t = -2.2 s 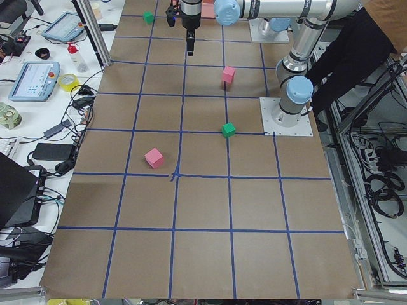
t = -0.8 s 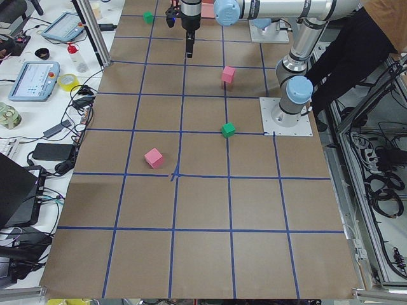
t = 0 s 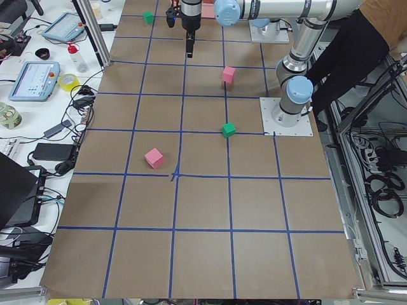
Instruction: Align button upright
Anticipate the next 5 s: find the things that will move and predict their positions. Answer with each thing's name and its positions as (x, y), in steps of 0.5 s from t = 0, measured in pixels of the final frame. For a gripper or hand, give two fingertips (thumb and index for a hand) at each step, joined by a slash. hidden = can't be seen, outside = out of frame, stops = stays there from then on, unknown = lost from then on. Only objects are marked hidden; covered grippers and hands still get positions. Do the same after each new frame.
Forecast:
human hand on the right: outside outside outside outside outside outside outside (367, 45)/(371, 49) (350, 70)/(354, 74) (332, 95)/(336, 99) (339, 140)/(344, 144)
robot's right gripper: (196, 3)/outside (197, 7)/(198, 1) (198, 9)/(198, 3) (198, 10)/(199, 4) (198, 11)/(198, 5) (198, 12)/(198, 6) (198, 12)/(199, 8) (197, 8)/(197, 4) outside outside (181, 31)/(181, 27)

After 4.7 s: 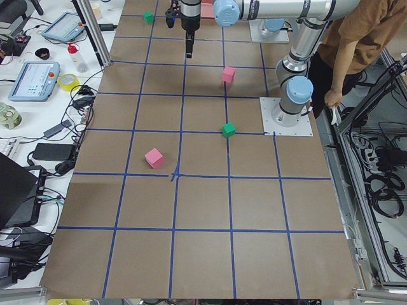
yellow-capped push button: hidden hidden (184, 54) (185, 59) (186, 64) stops
human hand on the right: (326, 104)/(331, 107) (345, 158)/(350, 162) (362, 208)/(368, 213) outside outside outside outside outside outside outside outside
robot's left gripper: (189, 58)/(191, 45) (190, 59)/(191, 46) (190, 59)/(191, 46) (190, 59)/(191, 46) (191, 58)/(192, 45) (192, 58)/(193, 45) (190, 62)/(191, 49) (187, 67)/(188, 54) (186, 63)/(187, 51) stops
robot's right gripper: (179, 9)/(179, 5) (183, 42)/(183, 38) (186, 59)/(184, 55) (186, 67)/(185, 63) (188, 68)/(185, 63) (187, 59)/(182, 51) (186, 25)/(183, 17) outside outside stops

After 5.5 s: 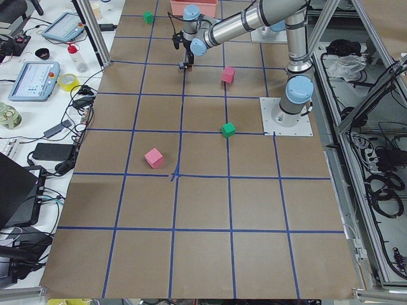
yellow-capped push button: (186, 65) (186, 65) (186, 65) (187, 62) (189, 59) hidden hidden hidden hidden (195, 55) (195, 57)
robot's left gripper: (190, 67)/(188, 56) (191, 71)/(189, 61) (191, 72)/(189, 63) (192, 69)/(190, 64) (195, 64)/(192, 59) (194, 55)/(189, 52) (190, 51)/(184, 49) (194, 53)/(188, 51) (197, 54)/(191, 53) stops

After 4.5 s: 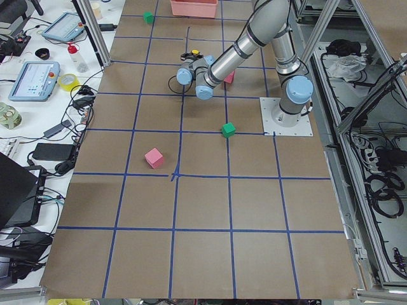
robot's left gripper: (199, 54)/(193, 53) (199, 54)/(193, 54) (199, 56)/(193, 55) (201, 56)/(192, 56) (198, 54)/(186, 54) (187, 50)/(171, 48) (176, 55)/(162, 46) (172, 64)/(167, 50) (177, 56)/(176, 43) (189, 58)/(189, 45) (193, 58)/(193, 46)

